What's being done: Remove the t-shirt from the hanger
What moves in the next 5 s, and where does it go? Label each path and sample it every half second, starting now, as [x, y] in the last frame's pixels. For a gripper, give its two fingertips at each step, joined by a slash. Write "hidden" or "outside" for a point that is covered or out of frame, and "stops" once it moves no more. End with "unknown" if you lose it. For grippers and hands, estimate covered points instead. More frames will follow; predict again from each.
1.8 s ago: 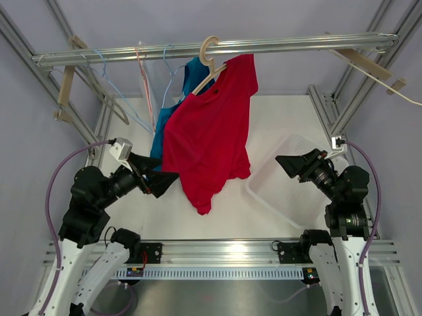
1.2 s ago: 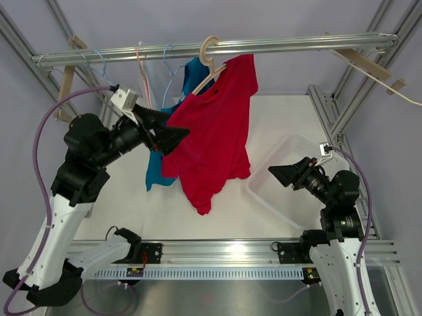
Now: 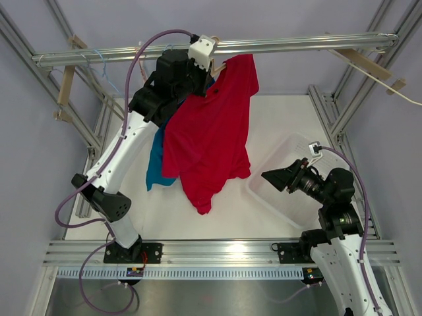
red t-shirt: [211, 133] [211, 135] [211, 136] [209, 138] [206, 142] [203, 143] [191, 137] [180, 152] [197, 179] [200, 189] [203, 188]
beige plastic hanger: [214, 86] [209, 93] [204, 100] [199, 106] [194, 107] [187, 108] [158, 121] [131, 165] [149, 193] [148, 196] [148, 190]
robot's left gripper: [208, 77]/[210, 78] [210, 71]/[211, 71] [203, 100]/[204, 100] [191, 103]/[192, 103] [185, 106]/[186, 106] [189, 93]/[190, 93] [139, 95]/[139, 95] [133, 163]/[133, 163] [142, 187]/[143, 188] [139, 187]/[139, 188] [139, 177]/[139, 178]
robot's right gripper: [263, 173]/[269, 172] [258, 176]/[264, 174] [247, 179]/[254, 176] [187, 190]/[202, 173] [175, 188]/[175, 188] [162, 226]/[162, 226] [178, 217]/[178, 217] [221, 157]/[221, 157] [219, 163]/[227, 155] [203, 192]/[206, 173] [224, 198]/[224, 198]

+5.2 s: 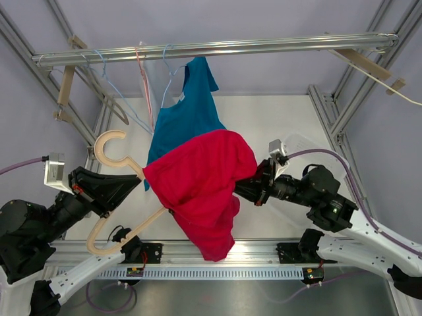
red t-shirt: [204, 186] [230, 166] [286, 84] [306, 105] [301, 125] [291, 170] [289, 173] stops
beige plastic hanger: [149, 188] [144, 190] [133, 198] [136, 196] [143, 190] [158, 179] [189, 147] [217, 118] [230, 101] [230, 90] [232, 91]
robot's left gripper: [139, 176]/[139, 177] [128, 185]/[129, 186] [121, 190]/[122, 191] [125, 188]/[125, 189] [132, 181]/[132, 182] [149, 166]/[150, 167] [186, 130]/[187, 130] [218, 104]/[218, 104] [232, 77]/[233, 77] [227, 72]/[228, 72] [231, 76]/[232, 76]
robot's right gripper: [226, 183]/[226, 183] [250, 129]/[250, 129] [323, 26]/[323, 26] [323, 39]/[323, 39] [323, 90]/[323, 90] [306, 149]/[306, 149] [297, 161]/[315, 175] [314, 162]/[318, 164] [286, 173]/[286, 174] [299, 165]/[305, 168] [289, 168]/[297, 172]

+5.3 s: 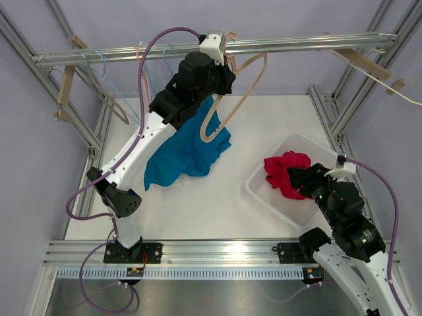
teal t-shirt: [189, 130] [189, 130] [189, 130] [189, 130] [189, 130] [189, 130] [190, 132] [191, 132] [188, 138] [176, 151] [167, 156]
blue wire hanger: [177, 91] [177, 91] [177, 91] [177, 91] [177, 91] [177, 91] [177, 91] [178, 92] [173, 101] [158, 117] [146, 120]
robot's left gripper: [231, 76]/[232, 76] [230, 75]/[231, 75] [230, 74]/[231, 74] [217, 84]/[237, 87] [172, 87]/[187, 90] [167, 92]/[176, 93] [170, 92]/[170, 92] [171, 86]/[171, 86] [166, 107]/[166, 107] [149, 124]/[149, 124] [136, 126]/[136, 126]
robot's right gripper: [289, 168]/[297, 171] [294, 167]/[303, 169] [293, 168]/[302, 170] [290, 169]/[298, 171] [286, 169]/[295, 170] [282, 169]/[291, 170] [277, 169]/[285, 169] [263, 168]/[271, 167] [241, 180]/[250, 175] [180, 217]/[193, 200] [148, 222]/[169, 200]

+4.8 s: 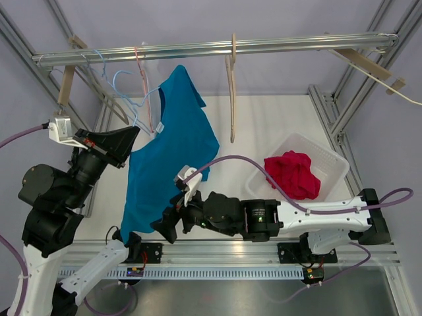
teal t-shirt: [167, 157] [167, 155] [171, 156] [177, 154] [179, 155] [188, 166] [198, 181] [193, 191] [215, 178] [285, 163] [298, 145]
blue wire hanger: [148, 120] [141, 117] [145, 119] [145, 112] [133, 125] [127, 170] [128, 206] [125, 211] [123, 212] [115, 200] [130, 195]
robot's left gripper: [137, 126]/[137, 126] [133, 123]/[133, 123] [137, 125]/[137, 125] [135, 105]/[135, 104] [114, 106]/[114, 106] [109, 171]/[110, 171] [105, 211]/[105, 211] [106, 215]/[106, 216] [103, 210]/[103, 210] [101, 197]/[101, 198] [115, 186]/[115, 187]
robot's right gripper: [152, 222]/[171, 200] [136, 225]/[161, 205] [149, 208]/[149, 208] [153, 241]/[153, 241] [178, 235]/[178, 235] [207, 171]/[207, 171] [199, 163]/[213, 149] [192, 171]/[196, 166] [224, 158]/[224, 158] [308, 121]/[308, 121] [320, 91]/[320, 91]

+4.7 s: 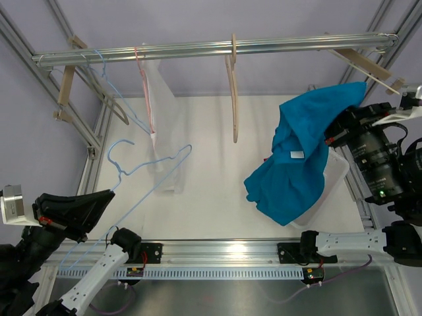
teal t-shirt: [298, 152] [298, 141] [295, 159] [291, 178] [290, 188] stops
blue wire hanger: [125, 198] [132, 193] [139, 175] [147, 157] [160, 134] [175, 109] [184, 96] [197, 87] [201, 89] [198, 94] [199, 94]
robot's left gripper: [112, 190]/[112, 191] [118, 184]/[118, 184] [126, 172]/[127, 172] [140, 145]/[140, 145] [160, 116]/[160, 116] [172, 88]/[173, 88] [185, 81]/[185, 81] [185, 86]/[192, 86] [141, 98]/[163, 99] [146, 108]/[160, 108] [144, 105]/[152, 105]
robot's right gripper: [319, 98]/[319, 98] [328, 99]/[328, 99] [310, 151]/[310, 151] [296, 181]/[297, 181] [310, 167]/[326, 182] [311, 172]/[329, 185] [305, 173]/[323, 183] [300, 172]/[318, 181] [295, 171]/[312, 177] [284, 170]/[298, 173] [267, 172]/[278, 173]

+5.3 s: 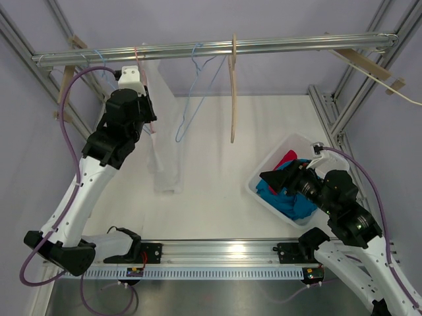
white t-shirt: [164, 126] [165, 130] [167, 134] [169, 139] [159, 150] [151, 163] [150, 167] [163, 171] [180, 198] [186, 211] [177, 221]
pink wire hanger: [146, 91] [148, 97] [151, 104] [154, 112] [138, 128] [125, 141] [121, 147] [120, 167] [120, 216] [136, 227] [138, 223]
robot's left gripper: [144, 103]/[150, 103] [147, 102]/[147, 102] [154, 97]/[154, 97] [152, 121]/[152, 121] [133, 143]/[134, 143] [120, 157]/[120, 157] [108, 152]/[108, 152] [97, 170]/[97, 170] [84, 237]/[84, 238] [96, 251]/[96, 251] [106, 239]/[106, 239]
robot's right gripper: [261, 173]/[271, 173] [261, 175]/[271, 174] [261, 174]/[270, 173] [226, 195]/[238, 188] [154, 233]/[172, 209] [136, 233]/[137, 232] [136, 272]/[136, 272] [170, 245]/[170, 245] [210, 187]/[210, 187] [201, 200]/[215, 179] [174, 217]/[179, 201]

